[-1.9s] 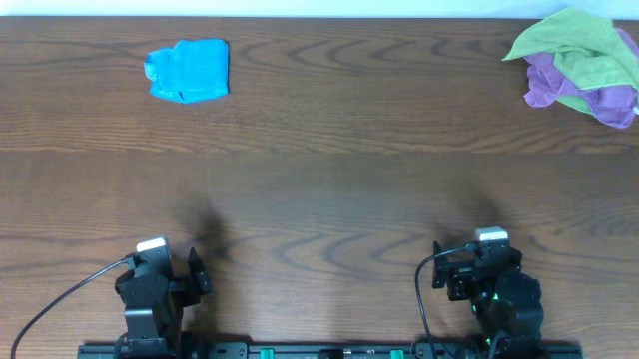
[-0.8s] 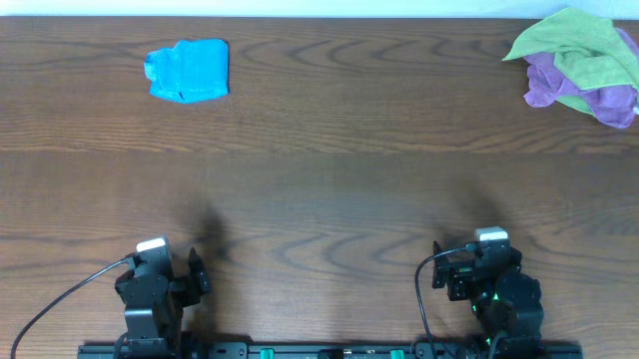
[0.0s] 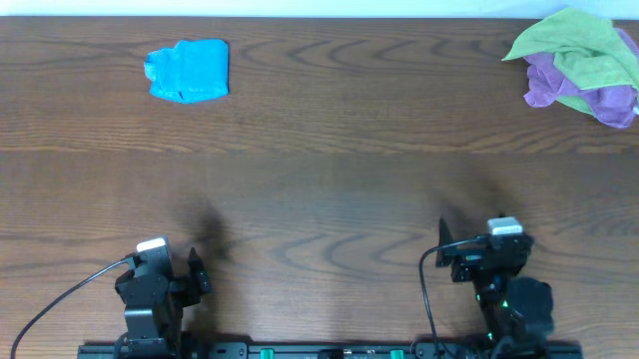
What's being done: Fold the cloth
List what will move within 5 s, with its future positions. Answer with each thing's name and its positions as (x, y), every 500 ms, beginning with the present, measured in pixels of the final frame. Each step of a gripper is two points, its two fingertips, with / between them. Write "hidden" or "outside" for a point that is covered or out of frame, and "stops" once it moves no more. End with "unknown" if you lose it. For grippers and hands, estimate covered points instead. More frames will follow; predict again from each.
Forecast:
green cloth with white tag: (581, 48) (581, 48) (581, 48) (581, 48) (581, 48) (581, 48) (581, 48) (580, 48) (578, 49) (572, 50) (553, 52)
purple cloth: (586, 82) (586, 82) (586, 82) (586, 82) (586, 82) (586, 82) (586, 82) (585, 82) (585, 82) (580, 81) (562, 76)
plain green cloth: (591, 85) (591, 85) (591, 85) (591, 85) (591, 85) (591, 85) (591, 85) (591, 85) (591, 85) (587, 79) (571, 56)
robot's right gripper: (437, 219)/(490, 213) (399, 236)/(445, 204) (437, 159)/(487, 156) (526, 70)/(571, 86) (558, 57)/(599, 76) (554, 58)/(583, 75) (548, 39)/(586, 55) (568, 64)/(603, 79) (576, 80)/(590, 85) (564, 97)/(564, 97) (513, 79)/(513, 79)

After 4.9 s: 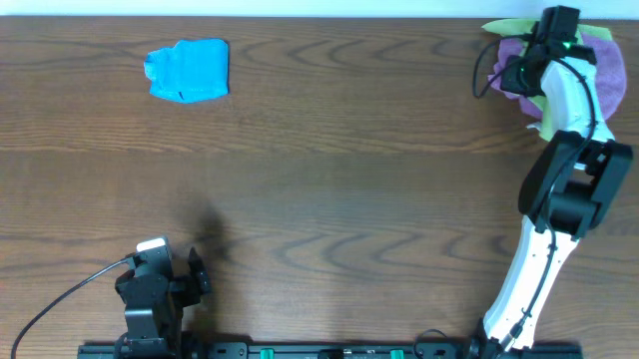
green cloth with white tag: (553, 53) (555, 48) (557, 52) (557, 49) (548, 67) (546, 72) (546, 73) (538, 65) (529, 56) (519, 47) (467, 43)
purple cloth: (562, 76) (562, 76) (558, 78) (555, 79) (551, 82) stops
robot's right gripper: (515, 84)/(515, 84) (526, 68)/(527, 68) (545, 68)/(545, 68) (557, 32)/(557, 32) (559, 26)/(561, 26) (554, 37)/(576, 42) (542, 80)/(561, 86) (556, 80)/(556, 80) (579, 42)/(579, 42) (517, 12)/(517, 12) outside

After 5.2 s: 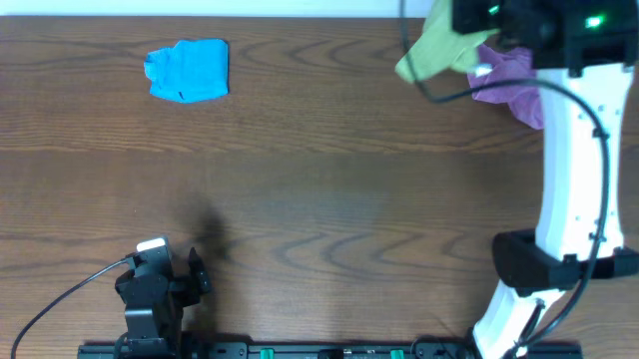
green cloth with white tag: (446, 42) (426, 74) (405, 106) (384, 138) (373, 160) (361, 182) stops
robot's right gripper: (445, 7)/(445, 7) (436, 56)/(436, 56) (448, 132)/(448, 132) (380, 125)/(387, 123) (388, 155)/(441, 135) (399, 169)/(399, 169) (429, 196)/(429, 196) (422, 196)/(422, 196) (429, 193)/(429, 193) (431, 193)/(431, 193) (431, 184)/(431, 184)

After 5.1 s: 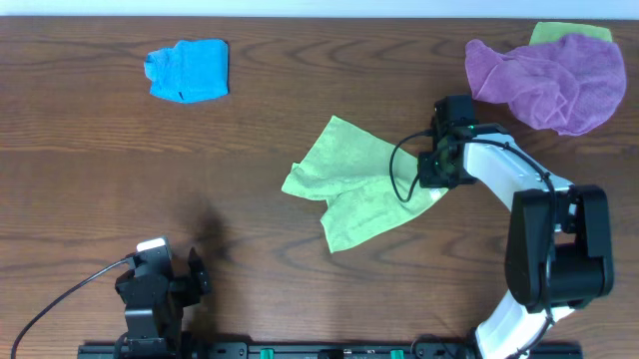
green cloth with white tag: (362, 182) (365, 179) (374, 170) (384, 163) (382, 163) (382, 163) (382, 163) (382, 163) (382, 163) (379, 164) (358, 171)
robot's right gripper: (432, 180)/(432, 180) (432, 168)/(432, 168) (433, 136)/(433, 136) (442, 126)/(442, 126) (437, 105)/(437, 105) (422, 95)/(422, 95) (354, 96)/(354, 96) (347, 121)/(347, 121) (344, 124)/(344, 124) (337, 125)/(337, 125) (292, 145)/(292, 145)

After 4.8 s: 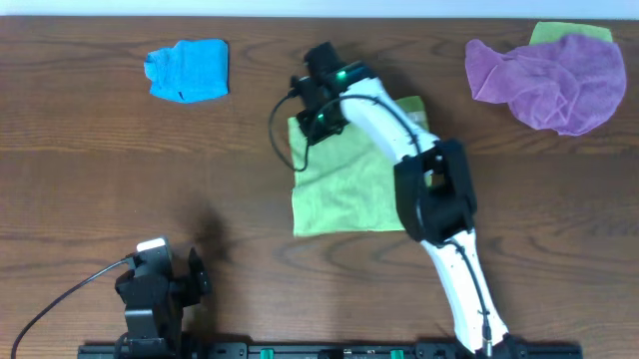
robot's left gripper: (143, 263)/(193, 251) (143, 263)/(193, 251) (143, 263)/(193, 251) (143, 263)/(193, 251) (143, 263)/(193, 251) (143, 263)/(193, 251) (143, 263)/(193, 251) (143, 263)/(193, 251) (204, 240)/(243, 239) (231, 248)/(261, 248) (244, 255)/(272, 260)
robot's right gripper: (303, 139)/(303, 139) (296, 139)/(296, 139) (317, 125)/(318, 125) (293, 92)/(331, 75) (355, 85)/(355, 85) (445, 173)/(445, 173) (475, 282)/(480, 281) (411, 287)/(450, 277) (383, 269)/(433, 256) (364, 257)/(414, 247) (380, 259)/(425, 251)

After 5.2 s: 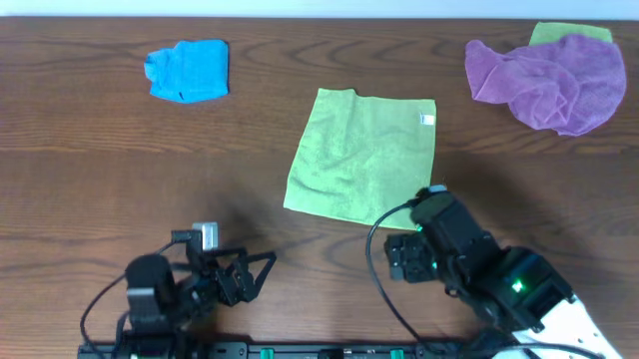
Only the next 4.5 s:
robot's left gripper: (247, 249)/(276, 254) (259, 211)/(287, 217) (265, 198)/(297, 206) (269, 198)/(300, 204) (277, 201)/(307, 208) (282, 194)/(310, 201) (286, 196)/(307, 200) (288, 193)/(309, 196) (300, 198)/(316, 200) (308, 197)/(308, 197)
robot's right gripper: (384, 248)/(428, 244) (393, 215)/(430, 219) (404, 202)/(432, 212) (419, 210)/(445, 222) (420, 220)/(444, 231) (412, 213)/(434, 222) (411, 218)/(427, 225) (407, 212)/(422, 218) (406, 212)/(421, 218) (415, 220)/(415, 220)

